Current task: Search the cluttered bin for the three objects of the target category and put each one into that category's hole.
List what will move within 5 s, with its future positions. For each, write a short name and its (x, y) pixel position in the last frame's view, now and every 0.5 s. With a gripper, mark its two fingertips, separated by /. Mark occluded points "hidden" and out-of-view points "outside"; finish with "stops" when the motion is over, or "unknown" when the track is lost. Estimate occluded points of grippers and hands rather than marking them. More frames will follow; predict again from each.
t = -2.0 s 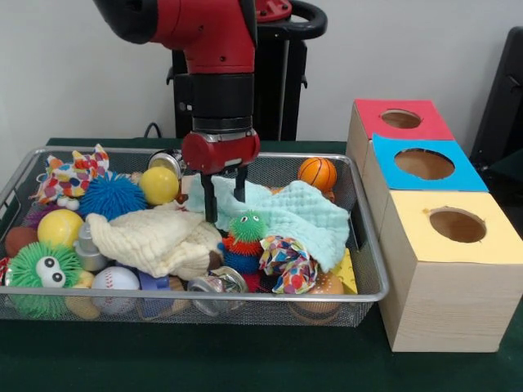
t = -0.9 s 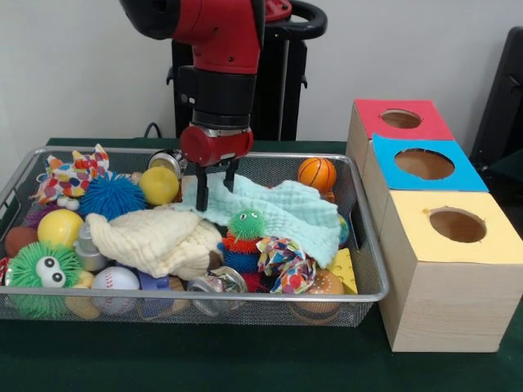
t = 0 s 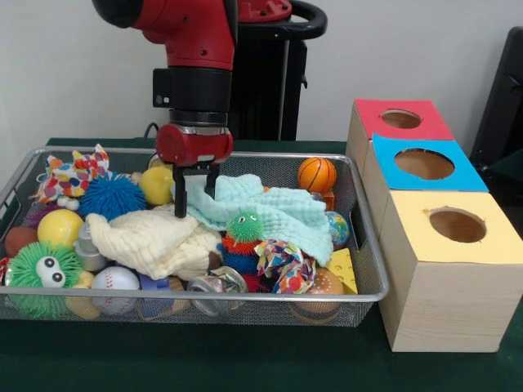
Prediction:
mint green cloth: (263, 213) (257, 214) (247, 215) (238, 218) (235, 220) (232, 221) (224, 216) (211, 203) (211, 198) (225, 193) (225, 176)
cream cloth: (158, 242) (154, 243) (141, 248) (134, 249) (133, 250) (132, 249) (132, 242) (137, 228) (138, 220) (152, 206) (163, 187)
spiky caterpillar toy: (242, 243) (239, 244) (234, 252) (230, 256) (229, 258) (229, 259) (227, 256) (224, 254) (220, 254) stops
gripper: (206, 212)/(186, 216) (197, 230)/(176, 232) (189, 244)/(166, 246) (175, 254)/(161, 255) (168, 259)/(168, 259) (166, 259)/(166, 259) (160, 236)/(160, 236) (142, 196)/(142, 196) (150, 172)/(150, 172) (186, 155)/(186, 155) (199, 124)/(199, 124)

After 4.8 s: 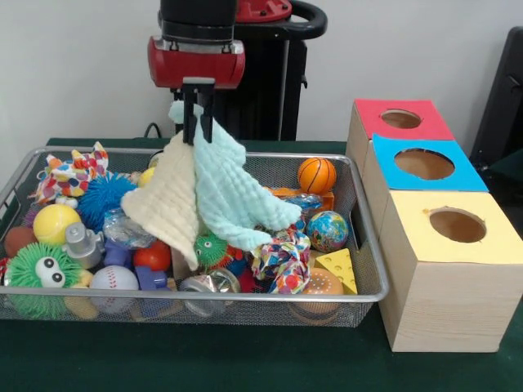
mint green cloth: (231, 186) (217, 161) (203, 135) (195, 112) (189, 92) (181, 70) (170, 44) (165, 36) stops
cream cloth: (165, 199) (161, 170) (151, 144) (142, 120) (134, 96) (125, 70) (112, 41) (107, 30) stops
gripper: (196, 140)/(196, 140) (194, 105)/(194, 105) (173, 72)/(173, 72) (170, 48)/(170, 48) (162, 23)/(162, 23) outside outside outside outside outside outside

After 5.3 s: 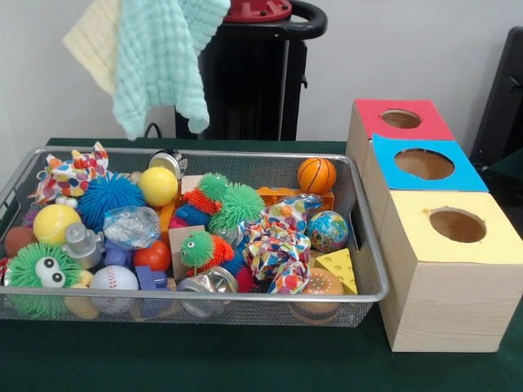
mint green cloth: (164, 37) (176, 43) (174, 44) (173, 44) (185, 45) (215, 51) (254, 78) (292, 112) (300, 147) (293, 174) (299, 198)
cream cloth: (105, 32) (117, 41) (116, 42) (115, 42) (127, 45) (160, 55) (200, 82) (238, 115) (248, 151) (246, 182) (250, 202)
gripper: outside outside outside outside outside outside (251, 19)/(251, 19) (277, 58)/(277, 58) (273, 96)/(273, 96) (268, 127)/(268, 127) (284, 150)/(284, 150)

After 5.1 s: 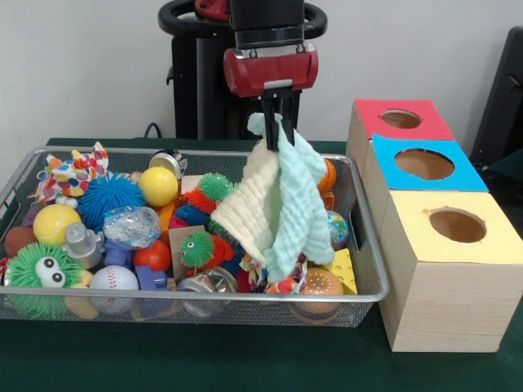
mint green cloth: (300, 200) (302, 212) (302, 219) (301, 224) stops
cream cloth: (251, 204) (259, 213) (259, 215) (256, 216) (255, 215) (253, 215) stops
gripper: (282, 148)/(282, 148) (296, 161)/(296, 161) (296, 180)/(296, 180) (286, 188)/(286, 188) (290, 188)/(281, 190) (300, 185)/(271, 192) (280, 173)/(249, 178) (236, 141)/(202, 144) (215, 134)/(180, 136) (208, 140)/(175, 142) (198, 143)/(165, 145)

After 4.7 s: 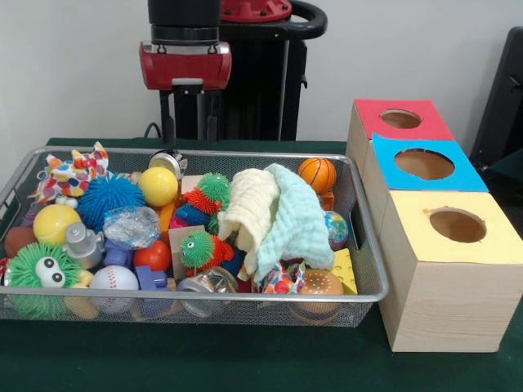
crumpled polka-dot paper: (72, 175) (72, 175) (72, 175) (72, 175) (72, 175) (72, 175) (72, 175) (71, 176) (70, 176) (65, 178) (65, 184)
gripper: (206, 142)/(173, 144) (189, 142)/(157, 143) (162, 138)/(130, 138) (135, 137)/(103, 136) (117, 139)/(84, 138) (99, 150)/(66, 148) (103, 162)/(72, 162) (111, 170)/(82, 171) (105, 172)/(76, 173) (91, 172)/(62, 172) (95, 191)/(67, 193)

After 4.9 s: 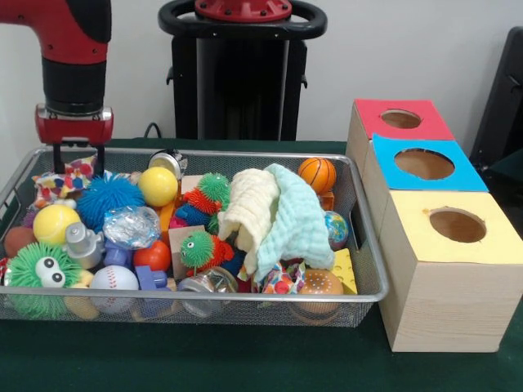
mint green cloth: (297, 223) (297, 223) (297, 223) (297, 223) (307, 221) (318, 220) (324, 220) stops
cream cloth: (250, 213) (250, 213) (251, 213) (253, 213) (264, 210) (278, 209) stops
crumpled polka-dot paper: (64, 182) (70, 189) (81, 194) (106, 194) (174, 205) (219, 212) (235, 214) (221, 214) (212, 214) (219, 216) (219, 216)
blue spiky ball: (111, 202) (117, 206) (125, 210) (141, 214) (177, 225) (175, 227) (168, 226) (164, 226) stops
spiky caterpillar toy: (210, 252) (211, 251) (213, 250) (218, 246) (237, 251) (244, 260) (246, 265) stops
yellow ball: (159, 185) (164, 185) (169, 185) (173, 185) (205, 183) hidden hidden hidden hidden hidden hidden
crushed clear plastic bottle: (132, 227) (143, 231) (154, 235) (163, 240) (179, 253) (169, 256) (161, 255) stops
gripper: (93, 186)/(64, 187) (109, 208)/(81, 211) (115, 210)/(88, 215) (139, 208)/(111, 215) (208, 209)/(181, 218) (270, 213)/(243, 223) (260, 208)/(233, 217) (240, 197)/(212, 206) (208, 180)/(179, 186) (199, 162)/(168, 167) (217, 175)/(186, 180)

